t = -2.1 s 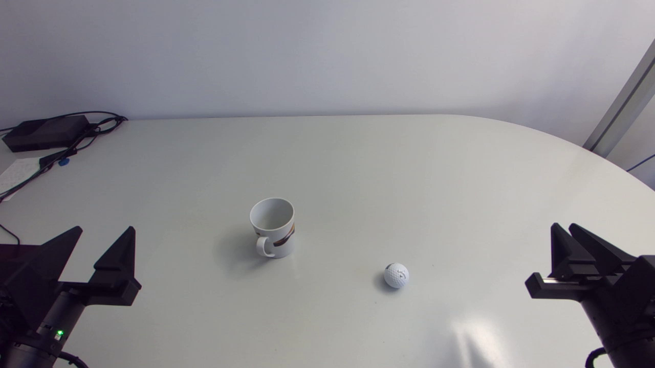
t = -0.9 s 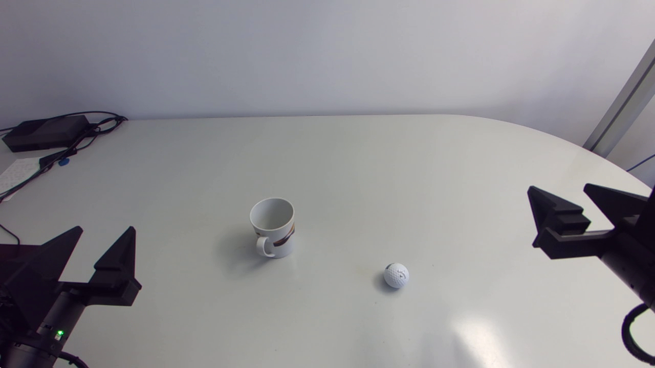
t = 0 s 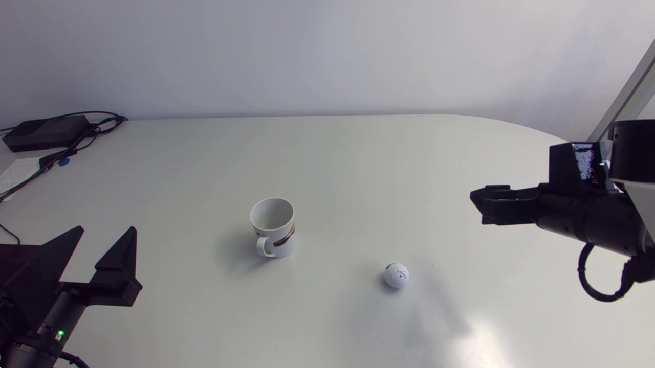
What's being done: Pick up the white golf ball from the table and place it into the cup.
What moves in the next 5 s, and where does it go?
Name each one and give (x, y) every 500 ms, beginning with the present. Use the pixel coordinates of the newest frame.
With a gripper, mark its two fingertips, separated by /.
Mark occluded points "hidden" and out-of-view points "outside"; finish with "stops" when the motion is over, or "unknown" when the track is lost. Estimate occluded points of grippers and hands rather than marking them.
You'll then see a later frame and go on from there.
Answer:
robot's right gripper: (466, 199)/(513, 197) (445, 213)/(488, 212) (423, 235)/(460, 227) (408, 251)/(441, 236) (396, 284)/(426, 261) (388, 298)/(416, 271) (386, 303)/(413, 276) (382, 299)/(409, 271) (384, 291)/(406, 269) (391, 284)/(405, 270) (375, 245)/(391, 230)

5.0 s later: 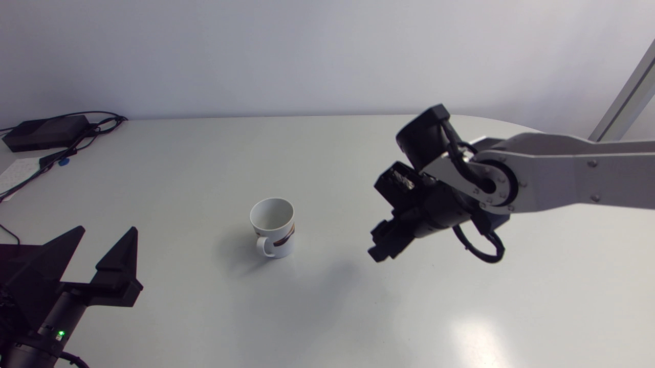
robot's right gripper: (375, 245)/(391, 230) (306, 217)/(321, 201) (278, 203)/(293, 188) (265, 219)/(279, 204) (254, 221)/(272, 200) (265, 202)/(290, 178) (401, 164)/(439, 148) (481, 195)/(532, 183) (503, 220)/(562, 206) (516, 235)/(579, 224) (521, 238)/(586, 226)

